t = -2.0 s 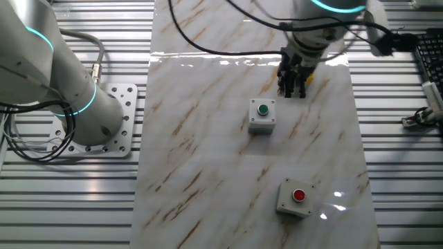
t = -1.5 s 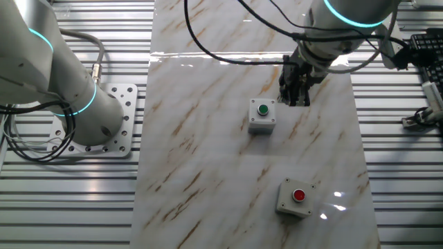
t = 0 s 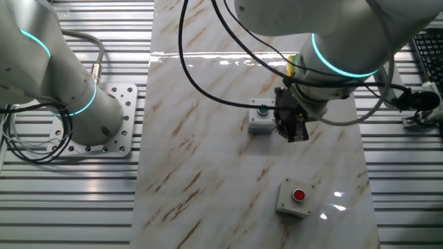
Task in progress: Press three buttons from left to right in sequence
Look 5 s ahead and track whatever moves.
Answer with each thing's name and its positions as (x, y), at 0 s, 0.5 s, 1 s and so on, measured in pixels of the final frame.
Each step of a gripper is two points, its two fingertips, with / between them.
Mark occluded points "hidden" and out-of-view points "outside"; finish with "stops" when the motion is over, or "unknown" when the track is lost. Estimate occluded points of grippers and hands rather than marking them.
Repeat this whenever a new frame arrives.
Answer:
gripper: (275, 108)/(285, 148) (275, 109)/(287, 149) (276, 110)/(288, 149) (277, 109)/(285, 150) (280, 109)/(283, 149) (282, 110)/(282, 149) (282, 110)/(283, 149) (280, 117)/(282, 157) (285, 136)/(291, 179) (285, 146)/(292, 190) (287, 152)/(296, 197)

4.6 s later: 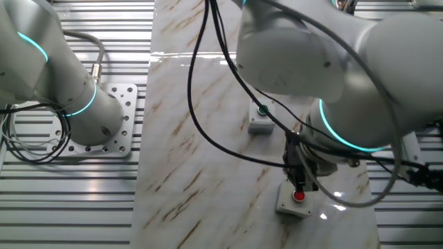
gripper: (286, 147)/(293, 191) (286, 152)/(295, 198) (286, 152)/(296, 197) (287, 152)/(296, 198) (288, 152)/(293, 197) (291, 152)/(293, 197) (292, 153)/(290, 196) (294, 154)/(288, 196) (294, 154)/(289, 197) (295, 154)/(290, 197) (293, 157)/(289, 201)

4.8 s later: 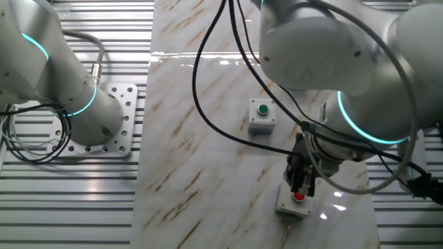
gripper: (293, 154)/(288, 197) (292, 163)/(289, 208) (286, 169)/(284, 215) (274, 169)/(270, 215) (275, 170)/(272, 215) (294, 174)/(292, 221) (301, 175)/(300, 222) (309, 173)/(308, 219) (314, 170)/(312, 215) stops

